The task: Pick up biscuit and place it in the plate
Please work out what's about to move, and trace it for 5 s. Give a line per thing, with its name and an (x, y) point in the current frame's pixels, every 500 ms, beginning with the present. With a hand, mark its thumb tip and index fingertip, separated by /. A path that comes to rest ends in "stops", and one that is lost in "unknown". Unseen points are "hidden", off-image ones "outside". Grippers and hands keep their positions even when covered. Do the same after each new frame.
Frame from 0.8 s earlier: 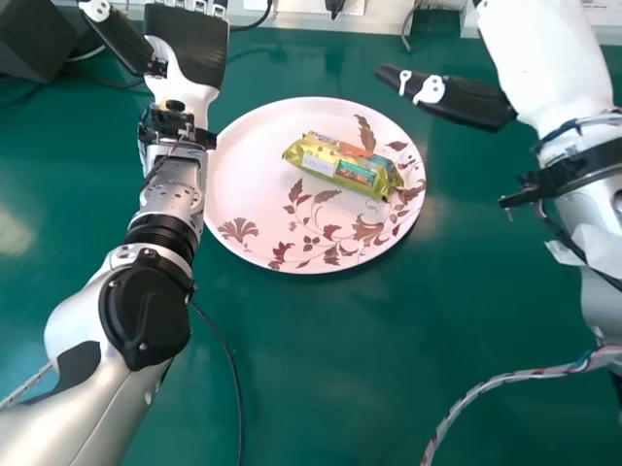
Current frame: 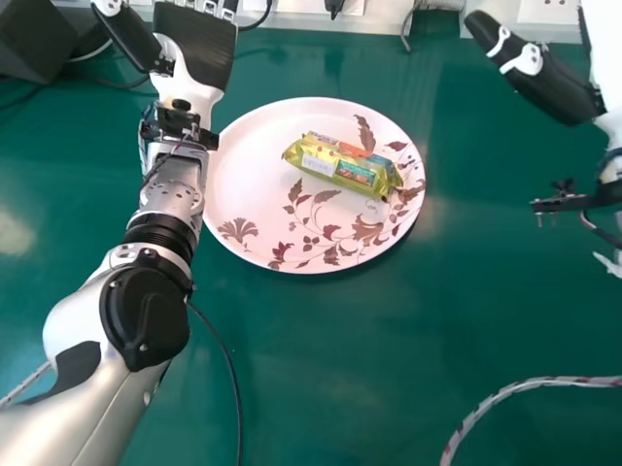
left robot hand: (93, 0)/(175, 0) (95, 0)/(177, 0) (97, 0)/(179, 0) (96, 0)/(180, 0) (90, 0)/(175, 0) (93, 0)/(178, 0) (98, 6)/(183, 0) (104, 22)/(193, 0) (99, 27)/(191, 0) (80, 29)/(175, 1) (77, 42)/(172, 4)

